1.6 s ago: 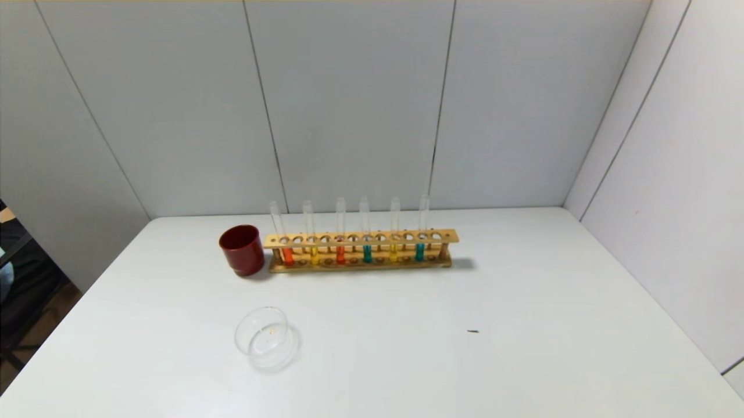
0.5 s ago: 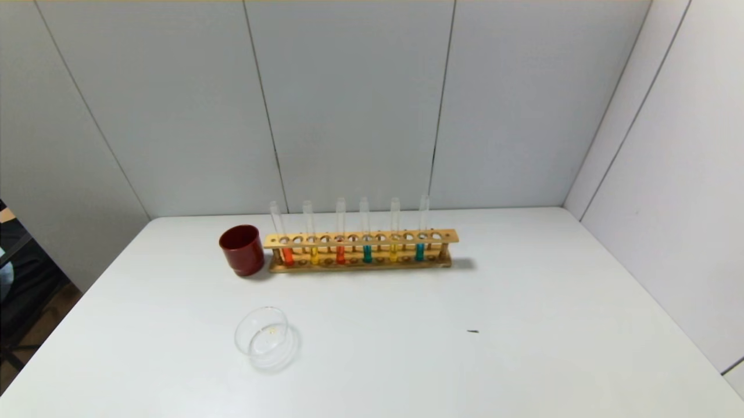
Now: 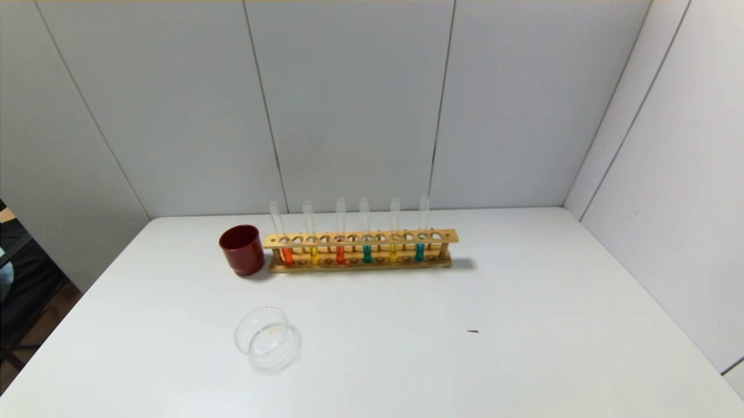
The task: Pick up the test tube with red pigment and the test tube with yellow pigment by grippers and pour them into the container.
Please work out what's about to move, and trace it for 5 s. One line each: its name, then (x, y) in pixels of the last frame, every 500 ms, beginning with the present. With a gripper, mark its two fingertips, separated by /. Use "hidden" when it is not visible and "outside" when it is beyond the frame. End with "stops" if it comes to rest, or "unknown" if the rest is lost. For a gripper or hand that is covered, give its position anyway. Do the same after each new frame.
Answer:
test tube with red pigment: (281, 233) (281, 233) (281, 233) (281, 233) (281, 233) (281, 233) (281, 233) (281, 233) (280, 231) (273, 221) (251, 200)
robot's left gripper: outside (56, 198)/(130, 210) (192, 170)/(243, 175) (223, 201)/(267, 204) (238, 208)/(281, 211) (249, 213)/(289, 217) (255, 216)/(294, 220) (263, 220)/(301, 224) (278, 222)/(293, 224) (283, 209)/(290, 210) (268, 160)/(276, 161)

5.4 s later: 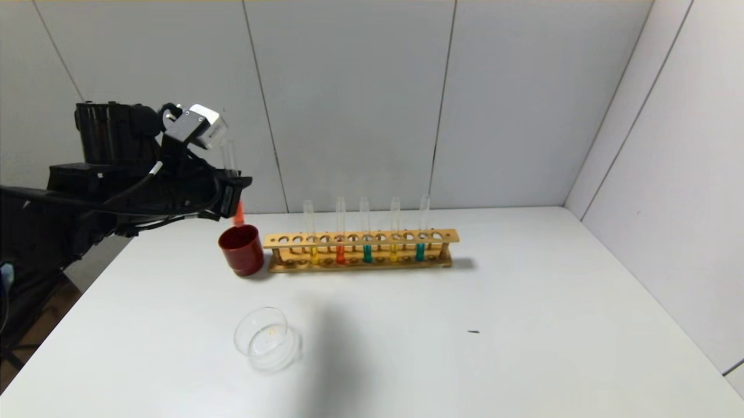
test tube with red pigment: (234, 183) (230, 208) (226, 234) (225, 251) (223, 266) (223, 277) (228, 281) stops
robot's left gripper: (241, 168)/(249, 171) (241, 217)/(246, 223) (237, 226)/(240, 234) (238, 247)/(239, 256) (235, 260)/(235, 269) (236, 269)/(235, 277) (241, 274)/(239, 283) stops

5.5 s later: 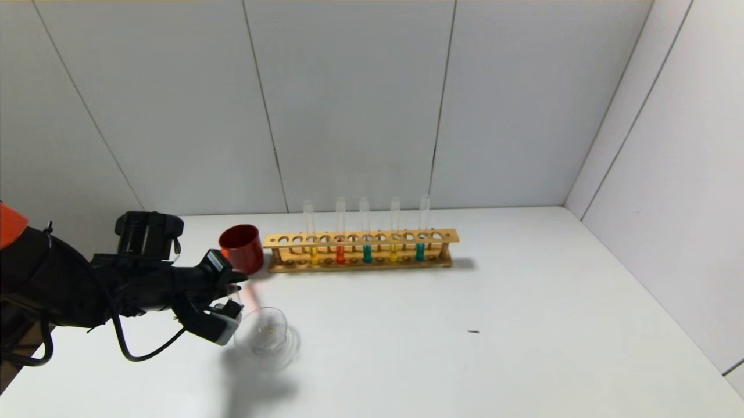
test tube with red pigment: (231, 281) (233, 282) (235, 282) (237, 284) (238, 282) (238, 282) (240, 279) (243, 274) (246, 270) (249, 266) (242, 266)
robot's left gripper: (243, 277)/(238, 284) (245, 278)/(240, 284) (248, 279)/(243, 285) (249, 281)/(243, 287) (251, 277)/(245, 283) (251, 278)/(245, 284) (251, 275)/(246, 281) (256, 271)/(250, 276) (256, 267)/(250, 272) (261, 264)/(254, 268) (257, 261)/(251, 265)

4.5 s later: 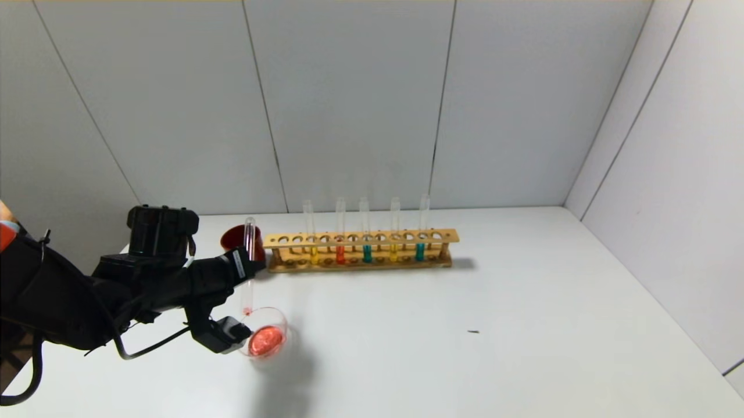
test tube with red pigment: (249, 266) (241, 266) (223, 251) (206, 186) (216, 176) (232, 197) (236, 219) (241, 231) (248, 234) stops
robot's left gripper: (261, 263)/(255, 267) (257, 261)/(250, 265) (231, 233)/(230, 241) (207, 168)/(214, 176) (217, 163)/(226, 164) (235, 185)/(242, 186) (239, 205)/(246, 206) (243, 215)/(250, 216) (235, 219)/(259, 222) (224, 213)/(266, 218) (216, 189)/(261, 196)

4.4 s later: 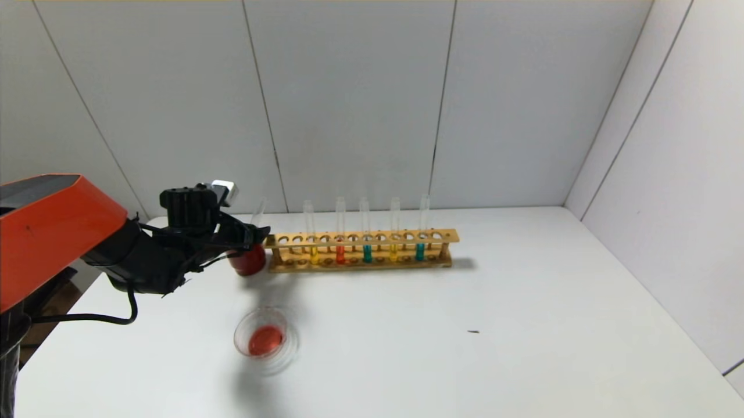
test tube with yellow pigment: (312, 232) (312, 232) (312, 232) (312, 232) (312, 232) (312, 232) (311, 232) (309, 231) (308, 220) (302, 196) (281, 193)
robot's left gripper: (226, 218)/(267, 224) (214, 188)/(259, 195) (241, 219)/(287, 233) (265, 222)/(310, 236) (282, 222)/(324, 233) (284, 220)/(324, 228) (289, 220)/(324, 227) (307, 224)/(314, 225) (308, 220)/(314, 222) (299, 187)/(306, 190) (288, 168)/(295, 171)

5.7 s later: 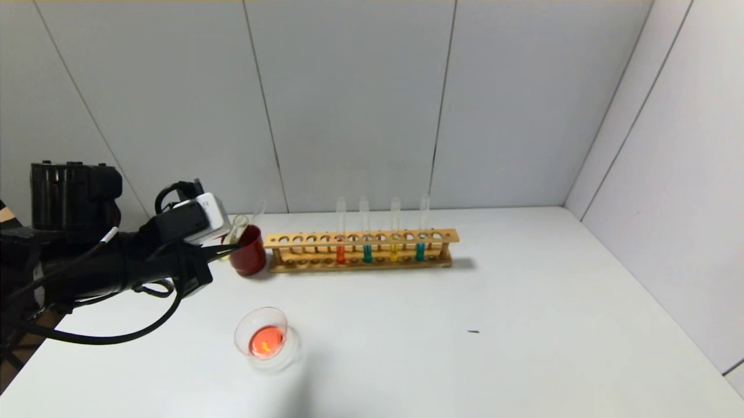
test tube with yellow pigment: (233, 238) (230, 253) (227, 268) (223, 270) (225, 268) (227, 268) (227, 269) (228, 270) (231, 271) (235, 270) (239, 269)
robot's left gripper: (234, 231)/(238, 239) (230, 246)/(231, 254) (232, 262)/(230, 270) (228, 261)/(226, 269) (231, 263)/(228, 270) (232, 262)/(229, 269) (233, 263)/(229, 270) (234, 264)/(230, 270) (236, 266)/(232, 272) (241, 266)/(237, 271) (242, 262)/(237, 267)

